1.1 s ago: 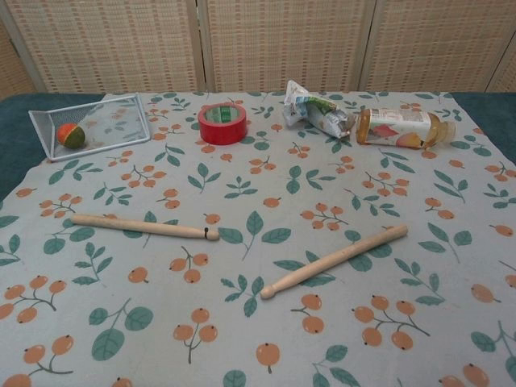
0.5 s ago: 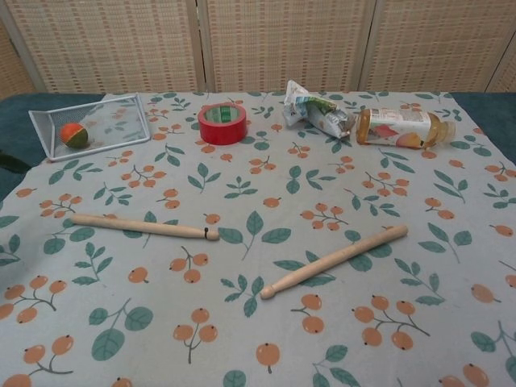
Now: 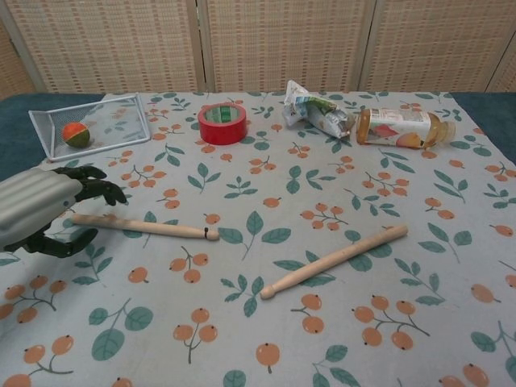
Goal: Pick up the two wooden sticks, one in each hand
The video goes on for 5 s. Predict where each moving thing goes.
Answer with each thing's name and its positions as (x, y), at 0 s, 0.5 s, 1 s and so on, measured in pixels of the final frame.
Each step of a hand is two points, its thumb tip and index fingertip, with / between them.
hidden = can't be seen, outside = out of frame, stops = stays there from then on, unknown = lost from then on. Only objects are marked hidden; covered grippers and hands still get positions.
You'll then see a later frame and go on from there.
wooden drumstick with black ring: (145, 227) (145, 227) (146, 227) (146, 223) (134, 205) (107, 185) (94, 184) (93, 185) (92, 186) (89, 184) (89, 163)
plain wooden drumstick: (335, 260) (335, 260) (335, 260) (335, 260) (335, 260) (335, 260) (339, 263) (348, 266) (350, 264) (344, 260) (325, 236)
left robot hand: (97, 231)/(114, 204) (101, 228)/(103, 215) (102, 231)/(103, 219) (103, 230)/(100, 217) (91, 217)/(83, 206) (63, 203)/(55, 192) (50, 201)/(42, 191) (50, 202)/(43, 192) (50, 202)/(42, 192) (47, 200)/(39, 191) (47, 185)/(39, 175)
right robot hand: outside outside outside outside outside (455, 250)/(409, 198) (368, 265)/(343, 246) (370, 263)/(357, 254) (372, 262)/(358, 253) (369, 261)/(355, 249) (350, 243)/(341, 231)

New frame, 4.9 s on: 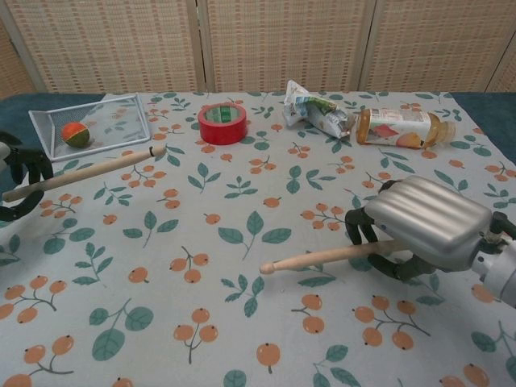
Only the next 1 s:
wooden drumstick with black ring: (84, 173) (107, 123) (158, 126)
plain wooden drumstick: (347, 253) (237, 168) (202, 134)
left robot hand: (42, 193)/(34, 183) (66, 154)/(60, 145) (110, 159)/(105, 151)
right robot hand: (370, 257)/(357, 244) (268, 189)/(277, 177) (228, 152)/(240, 143)

